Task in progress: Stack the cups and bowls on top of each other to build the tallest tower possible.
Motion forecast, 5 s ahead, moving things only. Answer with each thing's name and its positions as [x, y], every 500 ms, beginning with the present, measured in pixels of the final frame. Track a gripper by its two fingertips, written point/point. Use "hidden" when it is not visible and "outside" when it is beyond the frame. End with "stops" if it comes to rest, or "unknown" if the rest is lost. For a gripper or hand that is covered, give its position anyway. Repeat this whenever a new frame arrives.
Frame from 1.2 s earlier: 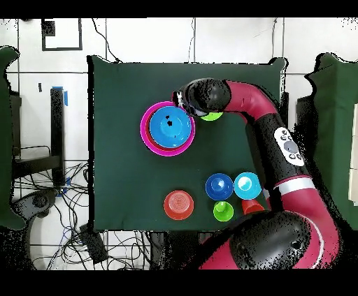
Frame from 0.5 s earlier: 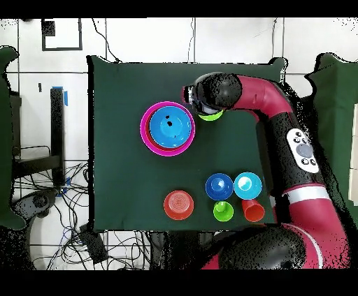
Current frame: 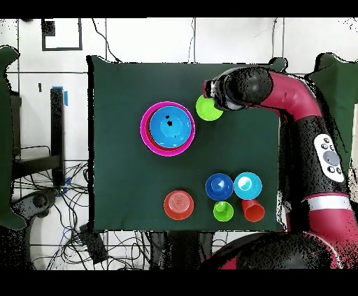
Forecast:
gripper: [208, 89]/[219, 90] [231, 74]/[242, 73] [229, 72]/[240, 71] [224, 75]/[235, 74] [221, 73]/[231, 73] [210, 81]/[220, 80] [200, 92]/[210, 91] [202, 90]/[212, 89] [205, 88]/[215, 87] [208, 85]/[218, 84] [210, 94]/[220, 92]

